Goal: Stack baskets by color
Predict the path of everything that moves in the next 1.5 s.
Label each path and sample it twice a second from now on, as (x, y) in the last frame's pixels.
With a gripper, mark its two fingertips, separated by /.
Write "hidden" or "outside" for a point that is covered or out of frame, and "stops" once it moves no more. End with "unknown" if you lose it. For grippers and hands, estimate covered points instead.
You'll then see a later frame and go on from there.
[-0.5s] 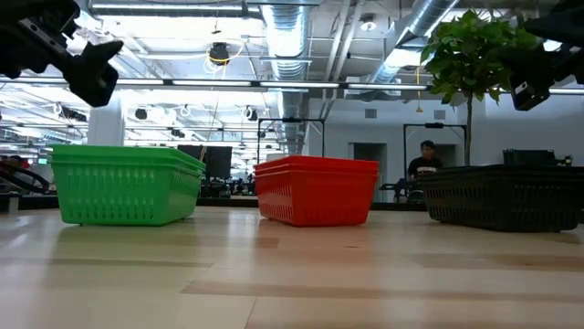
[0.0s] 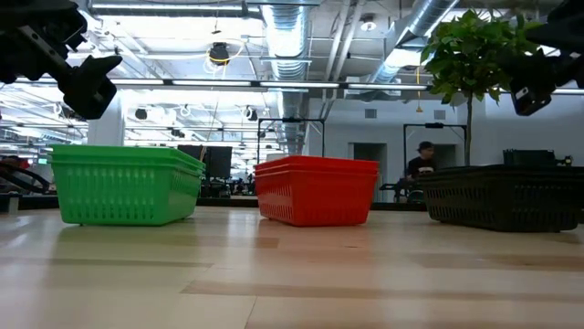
robot's right gripper: (531, 28)/(498, 59) (532, 41)/(499, 69) stops

